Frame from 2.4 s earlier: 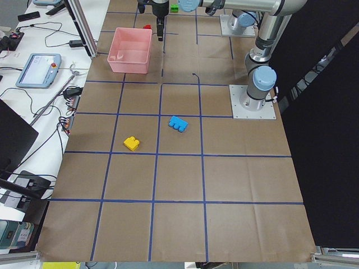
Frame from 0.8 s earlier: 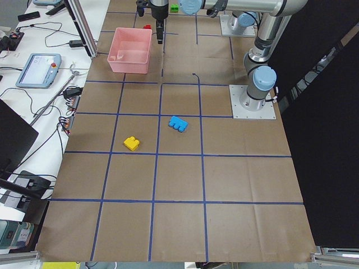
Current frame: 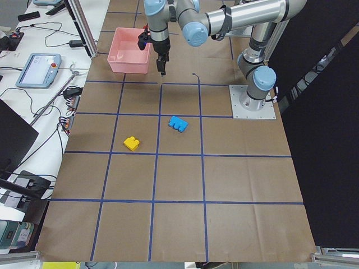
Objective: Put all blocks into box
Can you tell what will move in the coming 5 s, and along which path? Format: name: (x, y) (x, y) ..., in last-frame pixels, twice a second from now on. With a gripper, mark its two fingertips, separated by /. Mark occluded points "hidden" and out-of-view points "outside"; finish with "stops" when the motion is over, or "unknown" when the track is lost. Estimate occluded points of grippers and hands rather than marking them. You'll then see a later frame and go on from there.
blue block: (178, 124) (178, 124) (178, 124) (178, 124) (178, 124) (178, 124) (178, 124) (178, 123) (175, 119) (169, 109) (150, 80)
right gripper: (163, 75)/(160, 71) (165, 92)/(165, 87) (167, 108)/(169, 103) (169, 122)/(173, 116) (170, 128)/(175, 121) (170, 129)/(175, 122) (171, 130)/(176, 123) (171, 130)/(175, 123) (170, 126)/(173, 120) (164, 117)/(166, 110) (148, 87)/(149, 81)

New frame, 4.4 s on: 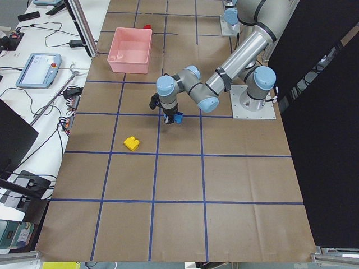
blue block: (173, 117) (155, 88) (140, 66) (135, 62) (130, 58) (128, 56) stops
green block: hidden hidden hidden hidden hidden hidden (139, 25) (139, 32) (139, 42) (139, 50) (139, 50)
right gripper: (168, 124)/(171, 117) (152, 94)/(153, 88) (139, 72)/(139, 67) (135, 68)/(134, 62) (131, 63)/(130, 57) (128, 83)/(128, 77) (126, 117)/(129, 113) (126, 135)/(130, 130) (126, 144)/(133, 136) (127, 149)/(134, 141) (127, 149)/(132, 141)
left gripper: outside outside outside outside outside outside (138, 27)/(140, 24) (138, 26)/(140, 21) (137, 24)/(141, 18) (138, 20)/(141, 14) (141, 15)/(140, 11)

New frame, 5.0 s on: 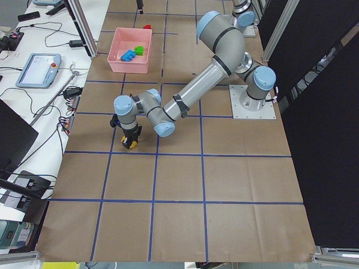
yellow block: (130, 142) (129, 128) (129, 92) (131, 75) (134, 68) (138, 61) (139, 58) stops
red block: (147, 28) (147, 28) (147, 28) hidden hidden hidden hidden hidden (140, 43) (137, 45) (133, 48)
right gripper: (127, 149)/(132, 141) (127, 135)/(131, 128) (130, 98)/(131, 92) (132, 77)/(131, 71) (133, 64)/(133, 59) (134, 51)/(134, 47) (141, 44)/(140, 40) (150, 40)/(150, 36) (160, 36)/(160, 32) (165, 37)/(165, 33) (169, 38)/(169, 34)
left gripper: (141, 14)/(140, 11) (144, 23)/(142, 20) (145, 27)/(144, 23) outside outside outside outside outside (136, 35)/(140, 29) outside outside

